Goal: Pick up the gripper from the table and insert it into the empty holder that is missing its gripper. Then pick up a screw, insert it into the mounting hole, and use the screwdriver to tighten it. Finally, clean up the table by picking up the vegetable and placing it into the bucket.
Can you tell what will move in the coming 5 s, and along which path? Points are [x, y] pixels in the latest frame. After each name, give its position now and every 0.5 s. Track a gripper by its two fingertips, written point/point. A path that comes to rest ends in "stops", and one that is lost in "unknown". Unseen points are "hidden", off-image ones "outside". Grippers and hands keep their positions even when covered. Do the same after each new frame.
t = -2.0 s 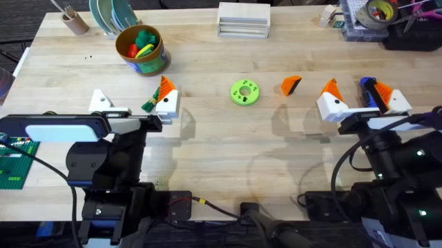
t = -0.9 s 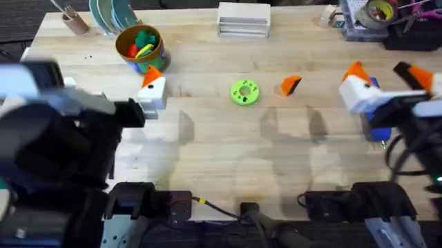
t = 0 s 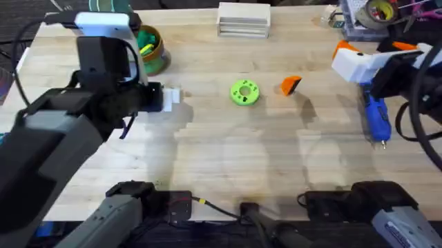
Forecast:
left gripper: [107, 96]/[166, 92] [109, 95]/[155, 92] [86, 67]/[162, 56] [77, 53]/[159, 44] [85, 54]/[171, 49] [89, 50]/[174, 49] [96, 61]/[177, 61] [110, 70]/[184, 72] [125, 81]/[190, 83] [129, 85]/[191, 87] [129, 85]/[191, 87]
right gripper: [343, 41]/[382, 42] [343, 41]/[382, 42] [343, 41]/[382, 42] [335, 59]/[372, 61] [323, 104]/[353, 105] [320, 140]/[349, 138] stops

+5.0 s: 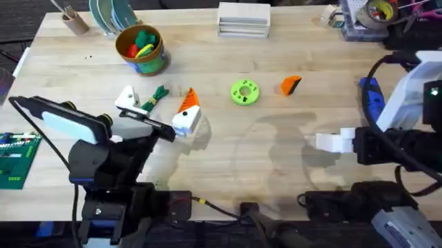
left gripper: [129, 85]/[191, 87] [138, 84]/[199, 92] [161, 87]/[217, 110] [173, 91]/[225, 122] stops
right gripper: [320, 140]/[349, 138] [320, 140]/[349, 138] [320, 137]/[349, 136] [320, 120]/[350, 120] [320, 88]/[352, 90] [311, 82]/[342, 80] [288, 92]/[316, 83] [277, 99]/[302, 88] [277, 94]/[301, 82] [278, 92]/[301, 81] [281, 90]/[299, 81]

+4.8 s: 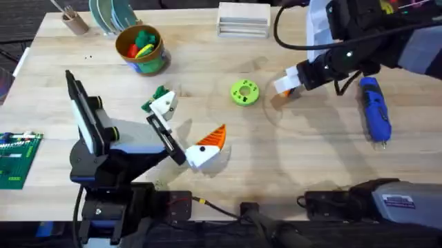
orange and black gripper finger: [291, 85] [291, 85] [290, 85] [291, 82] [293, 78] [275, 80] [257, 81] [232, 84] [209, 92] [198, 99] [190, 103]
right gripper: [279, 92]/[301, 81] [284, 88]/[296, 82] [287, 86]/[294, 83] [289, 82]/[296, 79] [291, 77]/[298, 74] [276, 77]/[281, 78] [260, 77]/[264, 82] [238, 77]/[241, 85] [216, 83]/[220, 91] [206, 88]/[210, 97] [198, 92]/[202, 101]

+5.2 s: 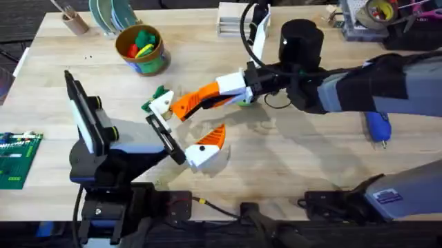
orange and black gripper finger: [187, 105] [186, 101] [182, 99] [171, 102] [170, 103] [171, 103] [176, 103] [182, 105] stops
left gripper: [173, 91]/[224, 123] [173, 90]/[224, 123] [170, 90]/[222, 121] [168, 89]/[221, 118] [168, 89]/[221, 118] [169, 89]/[222, 119] [179, 92]/[224, 123] [201, 97]/[226, 126] stops
right gripper: [195, 94]/[199, 103] [192, 90]/[196, 99] [187, 87]/[191, 95] [176, 90]/[180, 98] [174, 91]/[178, 99] [174, 91]/[178, 99] [179, 88]/[185, 99] [198, 68]/[207, 82] [213, 57]/[225, 67] [228, 79]/[243, 77] [233, 97]/[249, 90]

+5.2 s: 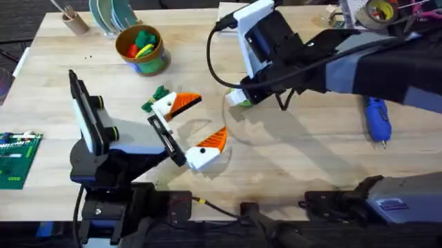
right gripper: [233, 103]/[248, 95] [237, 104]/[249, 97] [240, 102]/[247, 97] [242, 101]/[248, 97] [244, 100]/[249, 97] [242, 79]/[246, 76] [224, 63]/[229, 60] [202, 70]/[206, 67] [183, 87]/[187, 85] [167, 101]/[171, 100] [167, 102]/[171, 101]

